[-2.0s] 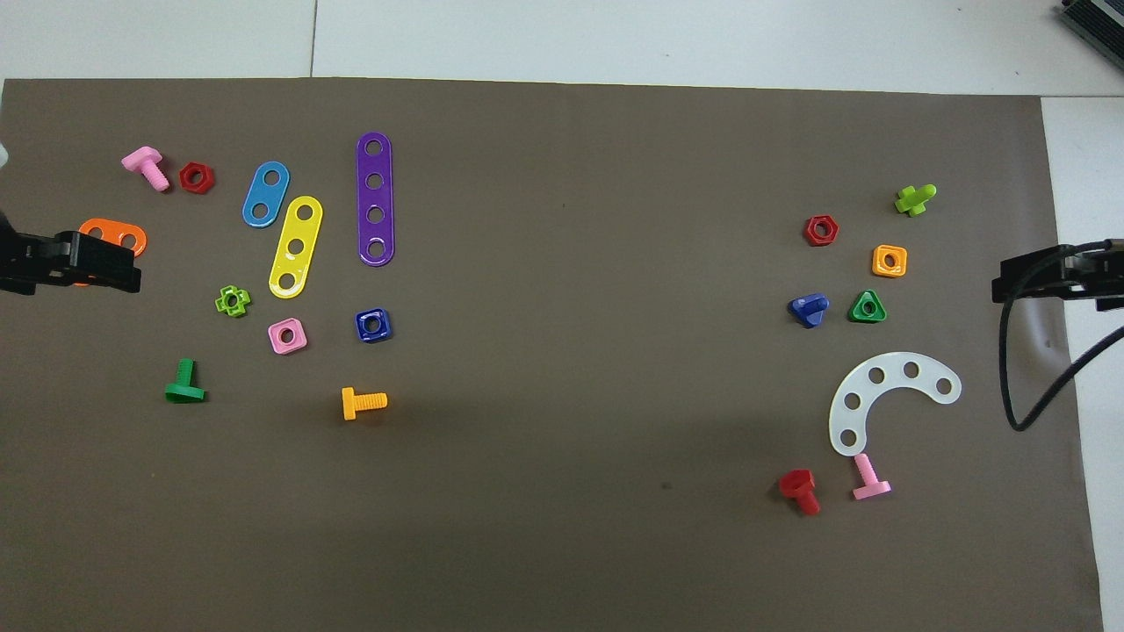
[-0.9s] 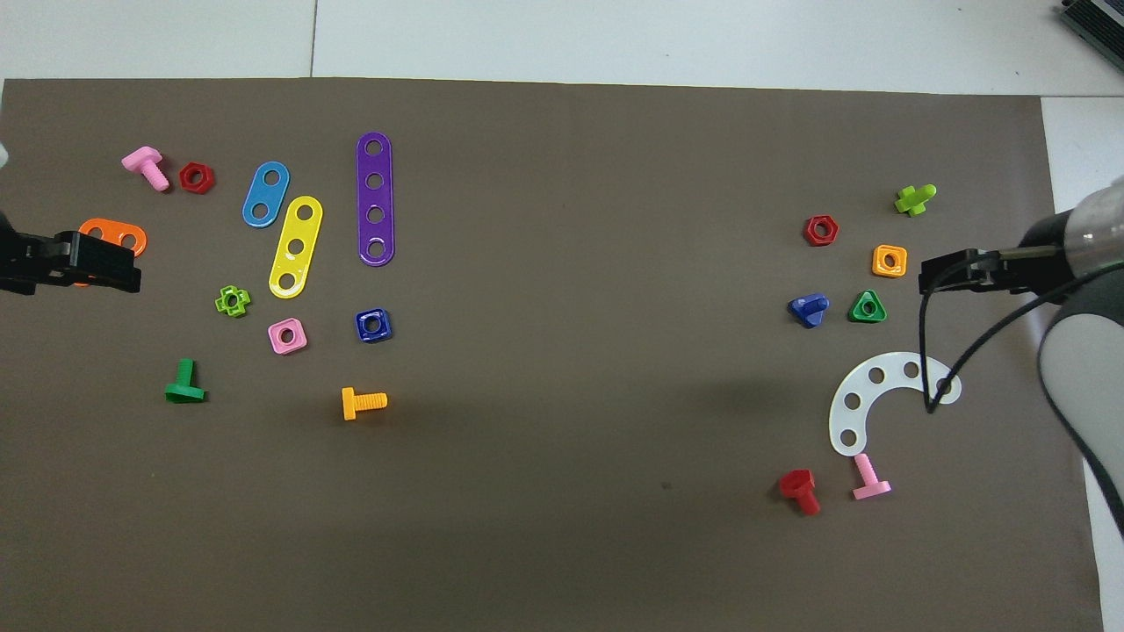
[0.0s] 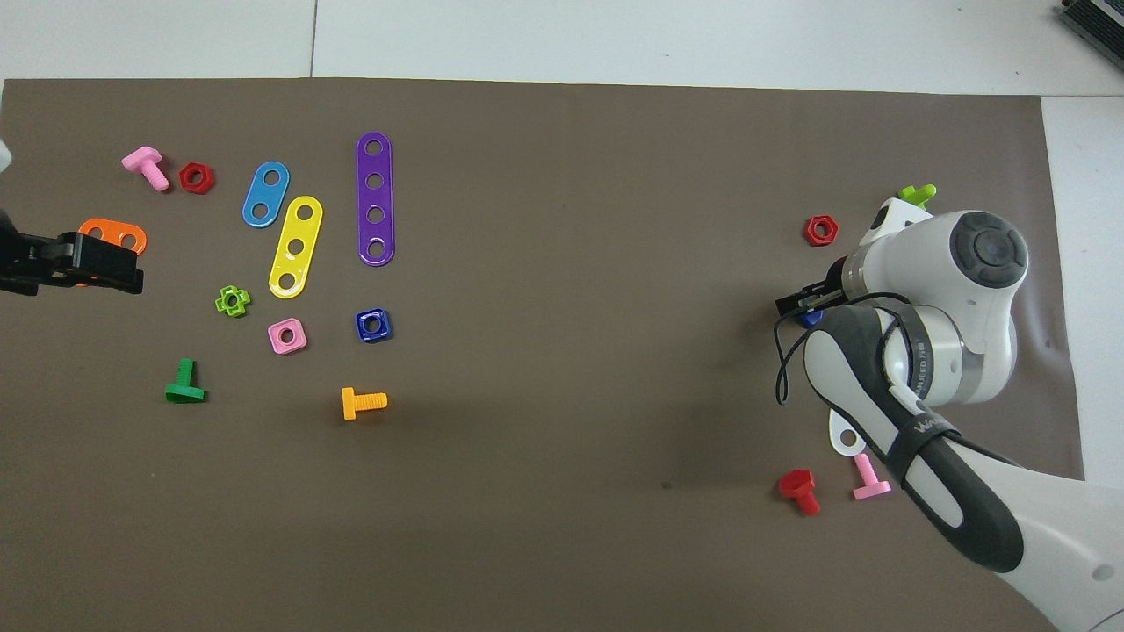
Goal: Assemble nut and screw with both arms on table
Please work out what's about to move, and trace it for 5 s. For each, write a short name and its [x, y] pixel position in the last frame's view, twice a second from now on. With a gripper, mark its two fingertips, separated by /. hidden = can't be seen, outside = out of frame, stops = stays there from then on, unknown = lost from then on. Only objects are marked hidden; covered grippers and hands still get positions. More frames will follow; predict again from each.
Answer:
blue triangular-head screw: [810, 311] [810, 311] [804, 309] [714, 286] hidden hidden hidden [513, 297] stops
blue square nut: [372, 325] [372, 325] [372, 325] [372, 325] [372, 325] [372, 325] [372, 325] [372, 325] [372, 325] [380, 300] [446, 286]
robot's left gripper: [134, 280]/[34, 283] [113, 280]/[13, 285] [113, 278]/[13, 284] [158, 284]/[70, 288] [312, 264]/[246, 268] [366, 279]/[310, 289] [388, 296]/[338, 306] [389, 309]/[346, 317] [384, 315]/[355, 321] [389, 286]/[359, 291] [466, 272]/[435, 276]
robot's right gripper: [832, 288]/[788, 305] [819, 298]/[802, 305] [817, 298]/[805, 303] [792, 246]/[778, 248] [585, 275]/[571, 274] [518, 294]/[505, 292] [526, 302]/[495, 298] [652, 237]/[584, 222] [858, 238]/[777, 231] [1074, 282]/[980, 271] [1080, 292]/[984, 281]

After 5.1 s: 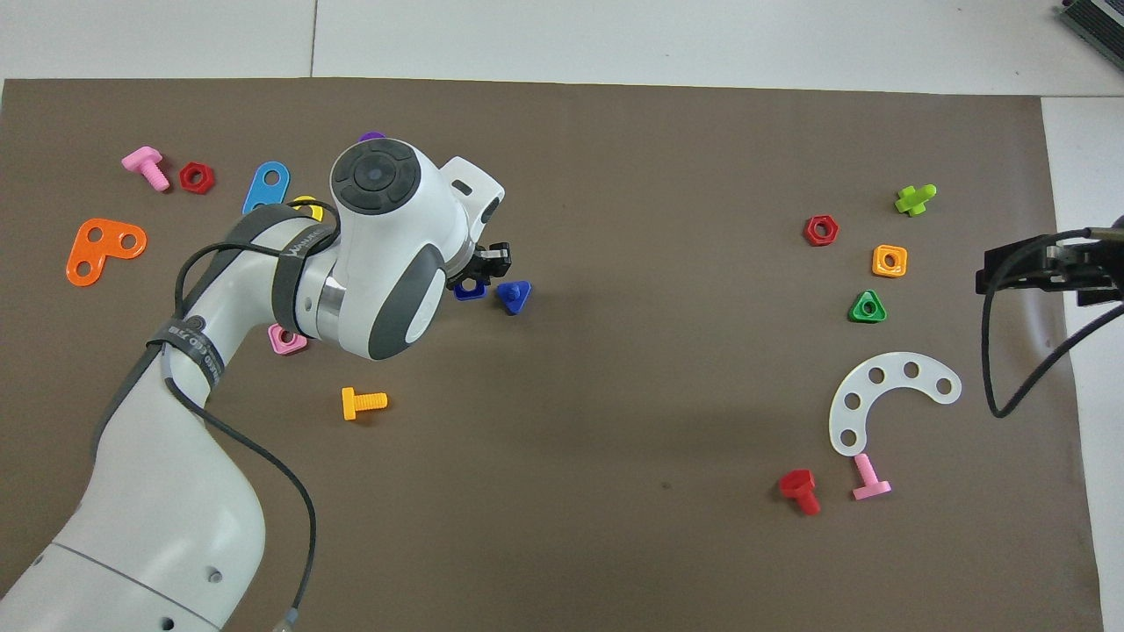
blue square nut: [469, 284] [489, 289] [508, 293] stops
robot's left gripper: [485, 274]/[453, 279] [507, 282]/[477, 289] [520, 283]/[490, 289] [529, 283]/[498, 289] [529, 282]/[499, 288] [529, 283]/[499, 289] [531, 277]/[500, 284] [527, 273]/[497, 280] [525, 278]/[495, 286] [524, 283]/[495, 290] [535, 277]/[484, 290]
robot's right gripper: [1079, 293]/[984, 282] [1079, 293]/[983, 282] [1072, 301]/[976, 291] [1088, 302]/[992, 290] [1069, 300]/[974, 291] [1069, 304]/[973, 296] [1056, 304]/[961, 297] stops

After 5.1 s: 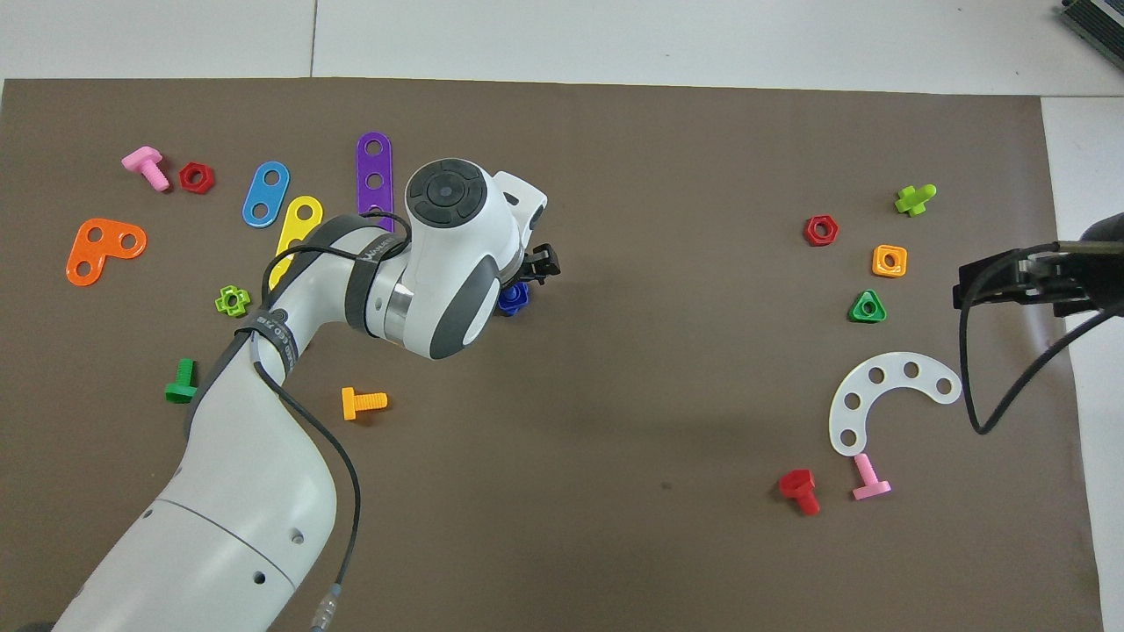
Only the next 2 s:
robot's left gripper: [536, 274]/[480, 289] [470, 220]/[407, 239] [248, 198]/[171, 208] [157, 262]/[70, 268] [174, 290]/[74, 293]

